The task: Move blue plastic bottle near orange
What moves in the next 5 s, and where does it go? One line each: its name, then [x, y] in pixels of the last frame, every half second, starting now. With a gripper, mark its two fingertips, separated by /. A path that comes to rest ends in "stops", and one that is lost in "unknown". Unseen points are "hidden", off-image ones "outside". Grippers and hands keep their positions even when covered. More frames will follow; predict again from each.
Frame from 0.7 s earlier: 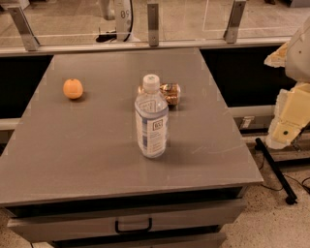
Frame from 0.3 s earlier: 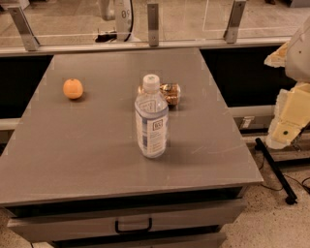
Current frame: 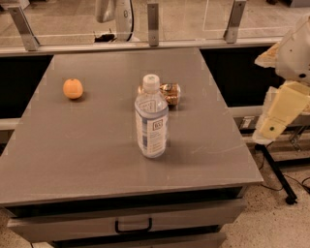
clear plastic bottle with blue and white label: [152, 119] [152, 119] [152, 119] [152, 119] [152, 119] [149, 118] [147, 117] [138, 111] [116, 93] [100, 78] [95, 71]
robot gripper with yellow fingers: [259, 140]/[257, 62] [219, 136]/[225, 66] [188, 137]/[198, 69] [164, 137]/[174, 71] [142, 135]/[155, 71] [134, 127]/[144, 78] [125, 118]/[134, 85] [112, 106]/[120, 84] [90, 87]/[99, 67] [74, 71]/[84, 54] [70, 63]/[80, 47]

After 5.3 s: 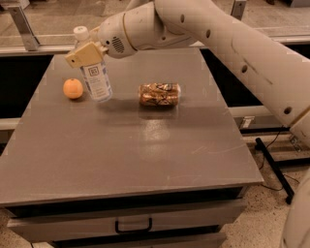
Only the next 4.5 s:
clear plastic bottle with blue and white label: [92, 66] [88, 56] [88, 51] [93, 55] [94, 58] [92, 60] stops
robot gripper with yellow fingers: [67, 58]/[77, 42] [63, 47]/[73, 32] [63, 41]/[74, 28] [69, 45]/[79, 32] [70, 47]/[80, 34] [69, 49]/[79, 36] [65, 54]/[80, 33] [64, 60]/[82, 29] [68, 62]/[85, 28] [78, 53]/[93, 17]

